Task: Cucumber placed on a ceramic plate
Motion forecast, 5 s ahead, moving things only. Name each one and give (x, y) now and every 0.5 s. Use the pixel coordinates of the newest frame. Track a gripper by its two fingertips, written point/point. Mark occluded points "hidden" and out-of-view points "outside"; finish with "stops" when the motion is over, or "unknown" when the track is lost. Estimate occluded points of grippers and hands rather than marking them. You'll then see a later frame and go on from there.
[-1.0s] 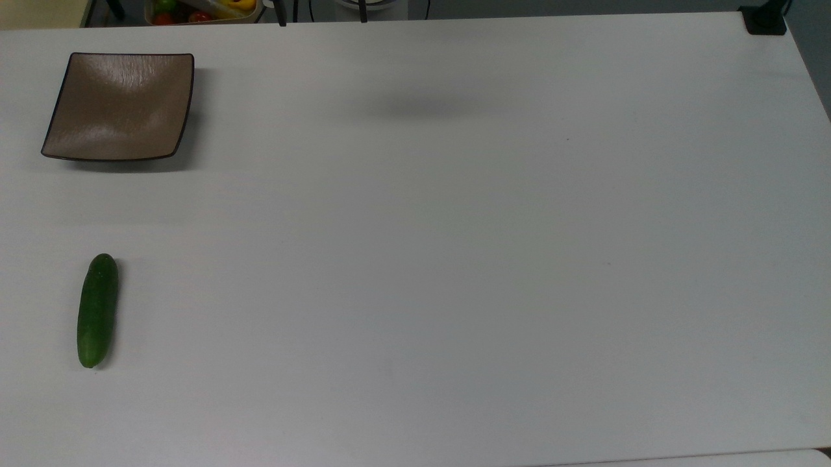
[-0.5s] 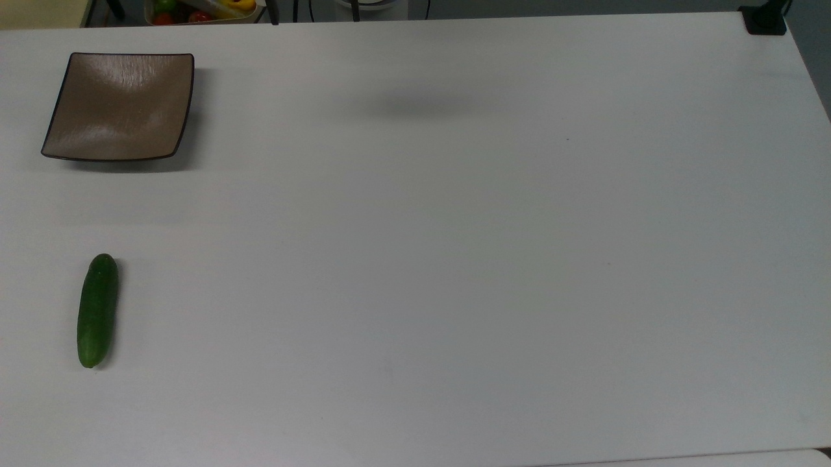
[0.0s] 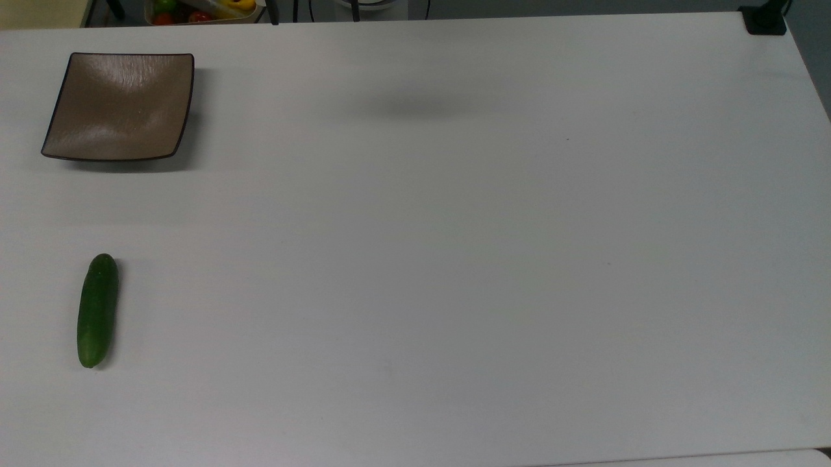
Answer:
gripper: (278, 21)/(350, 18) (278, 21)/(350, 18) (274, 20)/(346, 14) (272, 22)/(343, 11) (261, 55)/(331, 45) (140, 127)/(215, 131) (67, 210)/(140, 221) (53, 268)/(120, 281) (68, 297)/(130, 310) (74, 303)/(134, 316) (89, 312)/(127, 320)

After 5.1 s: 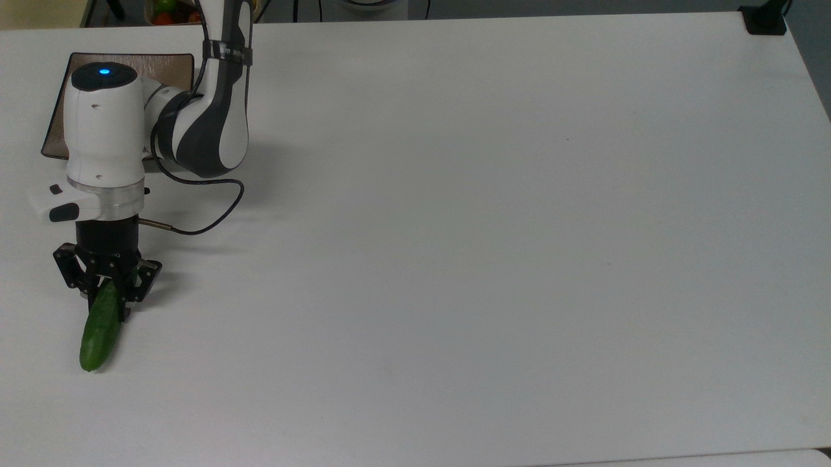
green cucumber: (104, 315) (79, 307) (54, 266) (95, 170) (127, 111) (135, 98) (128, 95) (131, 101) stops
gripper: (93, 314)/(122, 320) (65, 305)/(93, 312) (43, 259)/(74, 266) (82, 162)/(112, 167) (125, 96)/(153, 98) (134, 90)/(158, 92) (126, 92)/(149, 96) (104, 81)/(156, 90) (107, 63)/(166, 71) outside/(226, 3) outside

